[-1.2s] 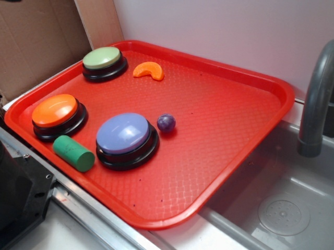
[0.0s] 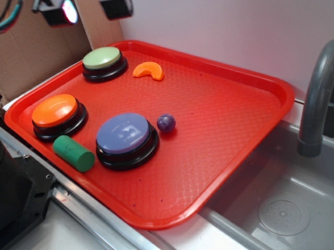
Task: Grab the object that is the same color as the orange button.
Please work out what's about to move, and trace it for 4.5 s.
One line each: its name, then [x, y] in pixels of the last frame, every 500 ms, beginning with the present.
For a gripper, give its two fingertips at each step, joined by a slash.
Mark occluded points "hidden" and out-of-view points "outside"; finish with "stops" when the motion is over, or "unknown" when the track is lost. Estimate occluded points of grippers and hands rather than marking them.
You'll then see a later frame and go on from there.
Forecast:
orange toy fruit slice: [149, 70] [149, 70] [149, 70] [149, 70] [149, 70] [150, 70] [148, 71] [140, 51] [122, 33] [107, 22]
robot's right gripper: [75, 28]/[119, 21] [124, 48]/[161, 35] [136, 66]/[167, 51] [138, 77]/[167, 63] [141, 79]/[166, 66] [144, 77]/[160, 69] [143, 76]/[159, 69] [134, 53]/[150, 46] [132, 42]/[151, 40] [104, 22]/[123, 20]

